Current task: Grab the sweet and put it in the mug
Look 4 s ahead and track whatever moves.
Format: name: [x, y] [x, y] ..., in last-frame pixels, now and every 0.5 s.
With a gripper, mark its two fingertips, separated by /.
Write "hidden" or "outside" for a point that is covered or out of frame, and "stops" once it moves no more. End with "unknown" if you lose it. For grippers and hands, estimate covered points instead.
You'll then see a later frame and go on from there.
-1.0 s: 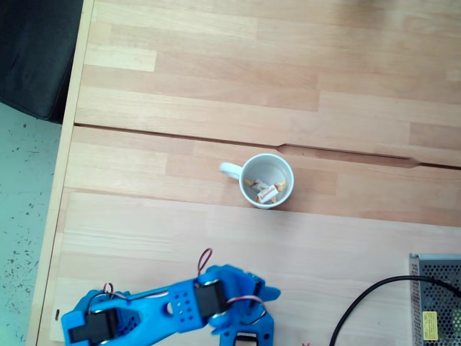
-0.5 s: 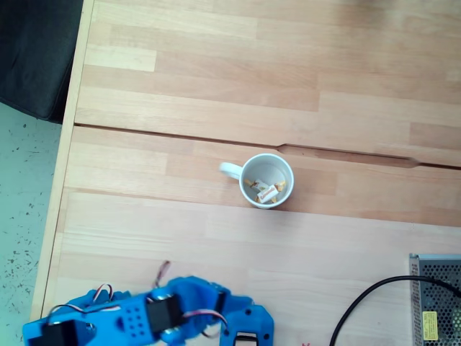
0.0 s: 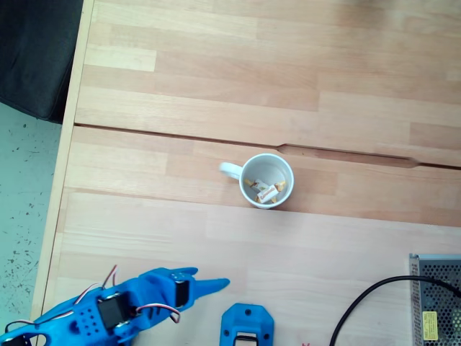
gripper: [202, 275]/[222, 268] [193, 238]/[201, 228] [164, 213]/[167, 198] [139, 203]/[139, 186] stops

